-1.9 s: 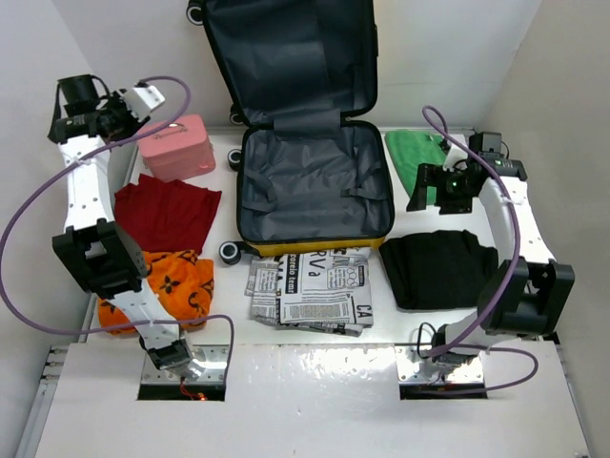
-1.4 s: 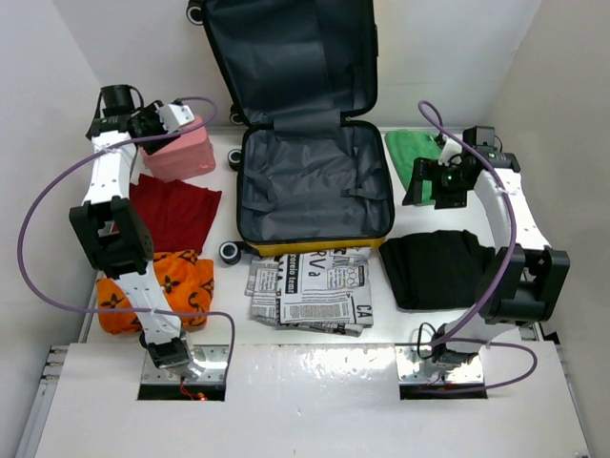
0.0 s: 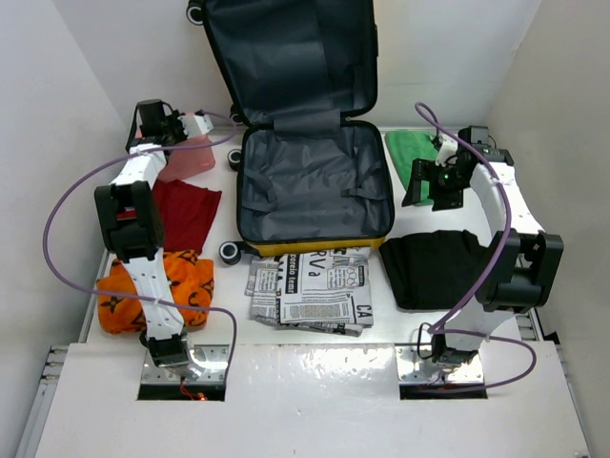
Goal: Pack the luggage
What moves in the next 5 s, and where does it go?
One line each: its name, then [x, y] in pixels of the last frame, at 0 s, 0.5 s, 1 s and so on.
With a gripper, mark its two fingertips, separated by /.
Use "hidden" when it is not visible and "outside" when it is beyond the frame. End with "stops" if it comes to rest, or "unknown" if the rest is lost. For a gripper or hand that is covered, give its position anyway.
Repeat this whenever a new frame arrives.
pink cosmetic case: [177, 148] [185, 145] [244, 125] [274, 145] [289, 159] [286, 150] stops
robot's left gripper: [165, 125]/[166, 127] [159, 110]/[160, 112] [220, 87]/[222, 90] [272, 112]/[272, 114] [278, 128]/[279, 130] [275, 116]/[276, 118] [275, 115]/[275, 118] [275, 113]/[278, 125] [271, 120]/[277, 139] [267, 78]/[267, 78] [283, 121]/[283, 121]

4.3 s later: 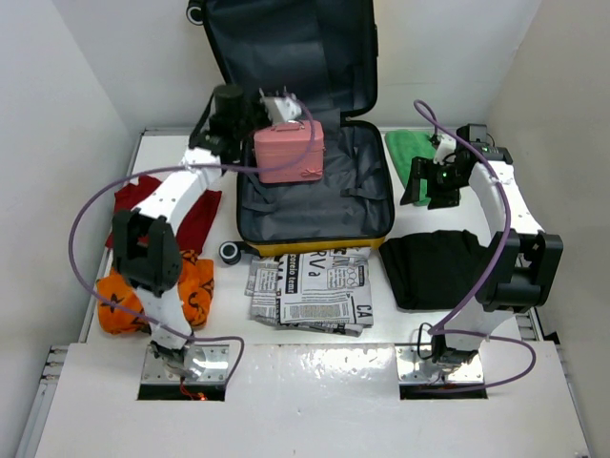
newspaper-print cloth: [311, 291] [311, 291] [311, 291] [311, 291] [311, 291] [311, 291] [310, 291] [311, 290] [324, 288] [337, 267] [339, 230]
robot's left gripper: [262, 101]/[263, 101] [277, 106]/[277, 106] [288, 126]/[288, 126] [256, 64]/[280, 93] [194, 125]/[231, 143] [183, 160]/[221, 170] [184, 161]/[221, 170] [180, 160]/[217, 168] [181, 159]/[218, 167] [184, 157]/[221, 168] [186, 160]/[222, 172]
robot's right gripper: [403, 202]/[427, 206] [403, 202]/[426, 206] [403, 200]/[427, 204] [416, 206]/[443, 208] [374, 281]/[395, 274] [350, 306]/[374, 310] [342, 286]/[366, 295] [349, 289]/[353, 290] [351, 273]/[352, 272] [361, 249]/[361, 247] [345, 182]/[345, 180]

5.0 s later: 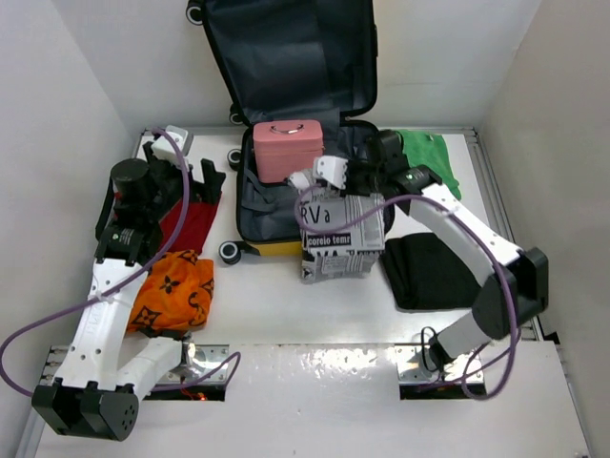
newspaper-print cloth: [339, 229] [336, 204] [335, 195] [336, 194] [337, 193] [333, 205] [335, 199] stops
green towel: [422, 167] [422, 167] [422, 167] [422, 167] [422, 167] [422, 167] [422, 167] [422, 167] [422, 166] [422, 166] [400, 148]
robot's left gripper: [186, 160]/[222, 172] [190, 162]/[224, 173] [191, 162]/[225, 173] [192, 164]/[226, 175] [190, 164]/[224, 175] [182, 167]/[218, 175] [183, 166]/[218, 175] [182, 166]/[217, 173] [176, 166]/[212, 172] [174, 162]/[210, 166] [176, 162]/[212, 166]
robot's right gripper: [344, 178]/[345, 176] [344, 157]/[344, 155] [343, 168]/[343, 162] [346, 133]/[347, 132] [342, 144]/[342, 144] [339, 202]/[340, 201] [377, 142]/[399, 137] [413, 157]/[436, 159] [410, 171]/[433, 172] [423, 169]/[427, 169] [423, 166]/[423, 166]

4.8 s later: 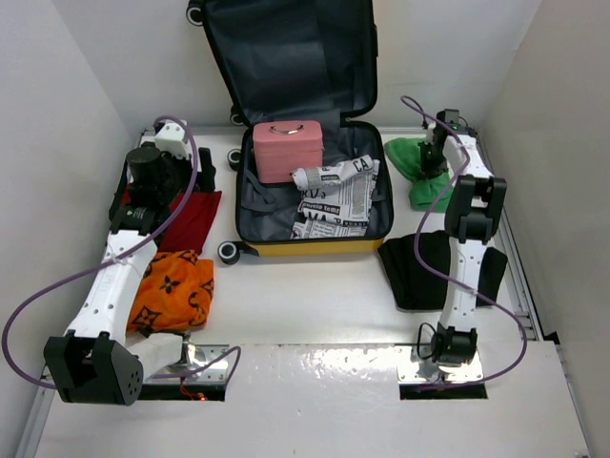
green towel: [423, 173] [363, 109] [346, 117] [349, 148] [351, 157] [349, 154] stops
orange patterned cloth: [156, 291] [156, 291] [156, 291] [156, 291] [156, 291] [156, 291] [156, 291] [156, 291] [155, 291] [168, 272] [180, 253]
robot's left gripper: [176, 162]/[212, 166] [176, 161]/[212, 165] [172, 164]/[209, 169] [172, 166]/[208, 171] [169, 169]/[205, 173] [150, 184]/[187, 187] [160, 242]/[186, 263] [186, 256]/[209, 281] [188, 272]/[208, 298] [193, 286]/[204, 301] [191, 255]/[195, 259]
robot's right gripper: [425, 179]/[425, 179] [390, 89]/[390, 89] [345, 123]/[345, 123] [366, 136]/[366, 136] [347, 148]/[347, 148] [342, 145]/[361, 143] [368, 149]/[394, 140] [371, 197]/[395, 190] stops

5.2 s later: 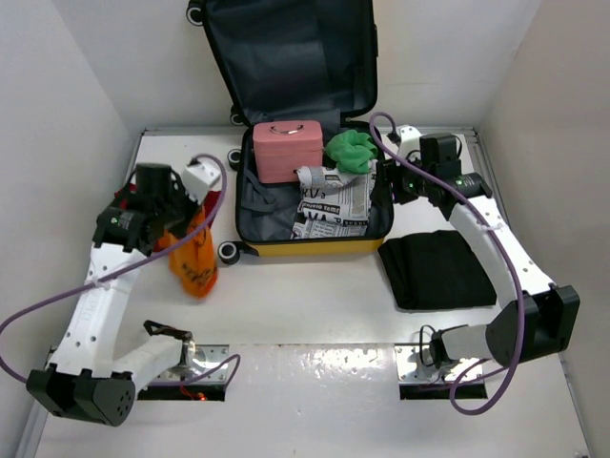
orange patterned cloth: [186, 245] [232, 220] [255, 209] [289, 210] stops
black folded garment: [441, 270] [441, 270] [441, 270] [441, 270] [441, 270] [441, 270] [441, 270] [441, 270] [443, 269] [451, 258] [401, 189]
robot's left gripper: [185, 213]/[190, 216] [259, 187]/[263, 190] [300, 202]/[303, 204] [332, 197]/[334, 199] [317, 171]/[340, 194] [228, 124]/[265, 139] [197, 138]/[234, 145] [185, 140]/[222, 145] [176, 137]/[213, 142] stops
robot's right gripper: [373, 195]/[392, 189] [377, 198]/[395, 191] [391, 203]/[411, 197] [398, 203]/[417, 198] [395, 204]/[415, 198] [401, 262]/[427, 256] [390, 284]/[423, 277] [392, 284]/[424, 278] [407, 283]/[407, 283] [436, 250]/[436, 250] [390, 186]/[391, 186]

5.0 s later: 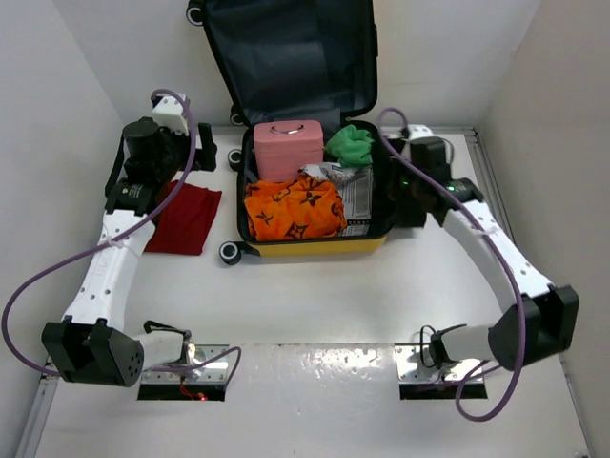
black folded garment: [400, 188] [351, 189] [339, 192] [324, 196] [315, 199] stops
red folded garment: [164, 216] [164, 216] [164, 216] [164, 216] [164, 216] [164, 216] [164, 216] [164, 214] [227, 174] [280, 180] [305, 181]
robot's left gripper: [176, 140]/[213, 145] [163, 155]/[199, 155] [154, 164]/[190, 163] [151, 171]/[187, 169] [152, 178]/[187, 176] [164, 197]/[196, 197] [185, 223]/[213, 225] [197, 221]/[198, 221] [240, 155]/[242, 155] [320, 183]/[322, 183] [353, 185]/[354, 185]
robot's right gripper: [390, 186]/[391, 186] [321, 196]/[322, 196] [278, 199]/[278, 199] [265, 215]/[277, 215] [288, 178]/[301, 177] [307, 220]/[315, 220] [316, 189]/[337, 183] [360, 187]/[383, 179] [391, 196]/[415, 193] [398, 195]/[422, 195] [399, 197]/[422, 198]

